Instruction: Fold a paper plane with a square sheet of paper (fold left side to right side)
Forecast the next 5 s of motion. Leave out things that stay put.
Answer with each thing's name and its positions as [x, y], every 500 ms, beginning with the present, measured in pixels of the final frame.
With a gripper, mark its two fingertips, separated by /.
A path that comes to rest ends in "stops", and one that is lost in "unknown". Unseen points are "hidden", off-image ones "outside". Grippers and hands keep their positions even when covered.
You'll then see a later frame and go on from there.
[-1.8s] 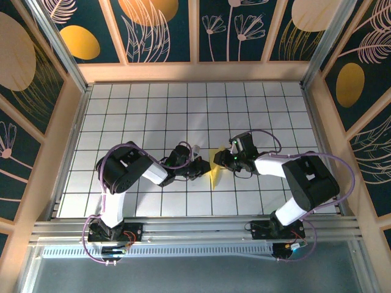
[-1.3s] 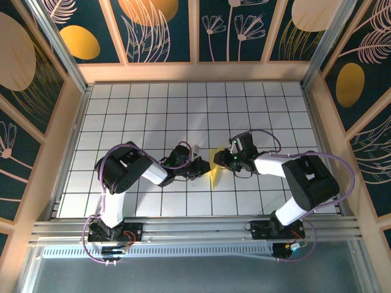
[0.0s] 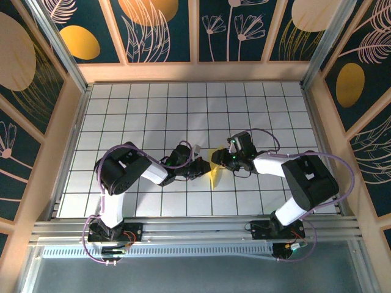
robot's left gripper: [211, 169]/[211, 169] [211, 169]/[211, 169] [211, 169]/[211, 169] [211, 169]/[211, 169] [211, 169]/[211, 169] [211, 169]/[211, 169] [210, 168]/[210, 168] [211, 168]/[211, 168] [211, 169]/[211, 168] [202, 163]/[203, 162] [216, 169]/[216, 169]
robot's right gripper: [212, 160]/[220, 163] [213, 156]/[220, 160] [219, 153]/[222, 154] [216, 159]/[217, 159] [216, 160]/[217, 160] [216, 160]/[217, 160] [217, 161]/[217, 161] stops

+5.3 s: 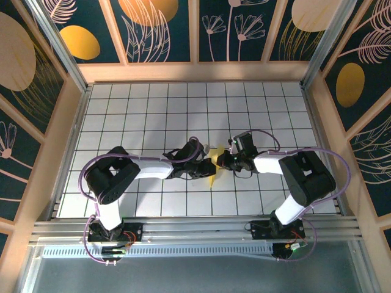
robot's right gripper: [217, 163]/[218, 163] [217, 163]/[218, 163] [217, 163]/[218, 163] [218, 160]/[218, 160] [216, 166]/[216, 166] [216, 167]/[216, 167] [217, 164]/[217, 164] [220, 159]/[220, 159] [221, 153]/[221, 153] [225, 143]/[225, 143] [233, 132]/[233, 132]

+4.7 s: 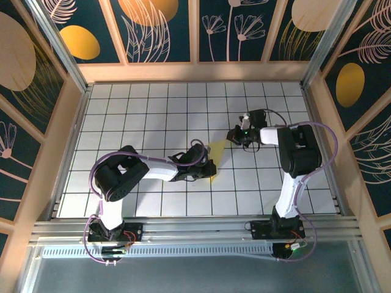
robot's left gripper: [214, 172]/[214, 172] [214, 172]/[214, 172] [214, 172]/[214, 172] [214, 172]/[214, 172] [212, 172]/[213, 172] [210, 165]/[212, 165] [212, 174]/[212, 174] [214, 177]/[214, 177] [217, 174]/[217, 174] [216, 176]/[216, 176] [214, 179]/[214, 179]
robot's right gripper: [227, 138]/[227, 139] [231, 134]/[231, 134] [216, 157]/[216, 157] [213, 160]/[213, 160] stops

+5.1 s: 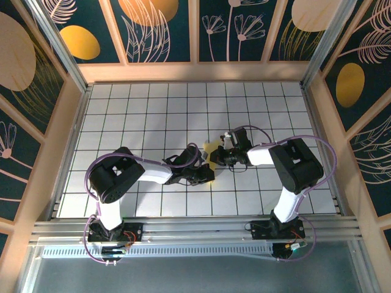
robot's left gripper: [214, 179]/[214, 179] [214, 179]/[214, 179] [214, 180]/[214, 180] [215, 180]/[215, 180] [215, 174]/[215, 174] [214, 175]/[214, 175] [214, 169]/[214, 169] [214, 170]/[214, 170] stops

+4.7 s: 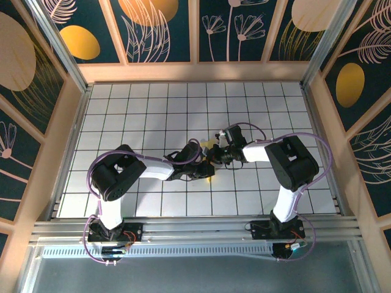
robot's left gripper: [214, 173]/[214, 173] [214, 173]/[214, 173] [214, 174]/[214, 174] [213, 176]/[213, 176] [215, 177]/[215, 177] [215, 177]/[215, 177] [214, 178]/[214, 178] [213, 180]/[213, 180] [213, 181]/[213, 181] [214, 177]/[214, 177] [215, 173]/[215, 173]

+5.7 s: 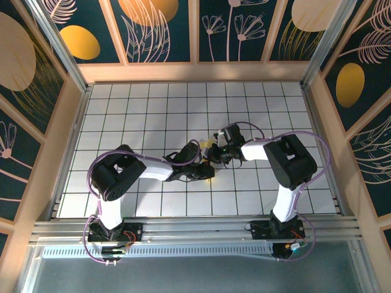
yellow folded paper: [206, 156] [206, 156] [206, 156] [205, 156] [206, 156] [207, 156] [206, 155] [207, 152] [193, 150] [185, 155] [186, 162]
robot's left gripper: [214, 174]/[214, 174] [214, 176]/[214, 176] [215, 177]/[215, 177] [215, 182]/[215, 182] [213, 176]/[213, 176] [182, 151]/[186, 150] [166, 151]/[174, 147] [163, 151]/[171, 147] [152, 147]/[162, 141] [147, 149]/[157, 142] [148, 150]/[159, 143]
robot's right gripper: [205, 160]/[205, 160] [205, 160]/[205, 160] [205, 160]/[205, 160] [204, 160]/[205, 160] [204, 159]/[204, 159] [208, 149]/[216, 150] [205, 159]/[215, 158] [214, 153]/[214, 153] [199, 141]/[199, 141] [189, 159]/[189, 159] [194, 162]/[194, 162]

